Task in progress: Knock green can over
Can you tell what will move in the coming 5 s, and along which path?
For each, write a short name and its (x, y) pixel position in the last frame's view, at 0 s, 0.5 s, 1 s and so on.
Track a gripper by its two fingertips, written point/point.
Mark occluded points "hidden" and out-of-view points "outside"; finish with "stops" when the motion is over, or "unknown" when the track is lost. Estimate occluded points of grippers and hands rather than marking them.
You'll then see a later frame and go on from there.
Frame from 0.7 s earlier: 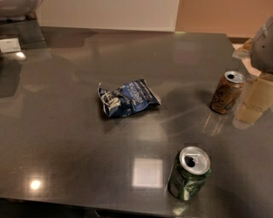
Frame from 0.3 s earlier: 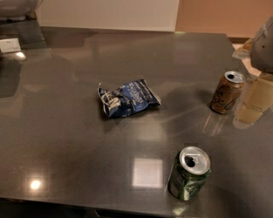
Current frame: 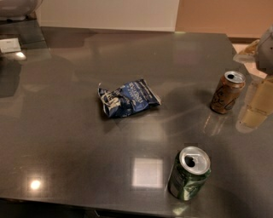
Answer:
green soda can: (189, 173) (189, 173) (189, 173) (189, 173) (189, 173) (189, 173) (189, 173) (189, 168) (191, 157) (195, 144) (196, 139)
robot gripper: (235, 58)/(241, 129) (232, 73)/(247, 151) (223, 89)/(240, 171) (210, 105)/(228, 192) (200, 115)/(219, 207) (194, 120)/(210, 215) (188, 128)/(197, 209) (186, 138)/(189, 188) (186, 132)/(188, 170) (189, 120)/(192, 154) (189, 116)/(193, 149)

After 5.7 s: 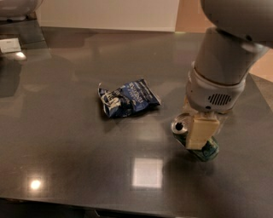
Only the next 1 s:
green soda can: (195, 138) (191, 136) (188, 133)
robot gripper: (184, 117)/(192, 147) (180, 115)/(188, 146) (178, 113)/(185, 143)

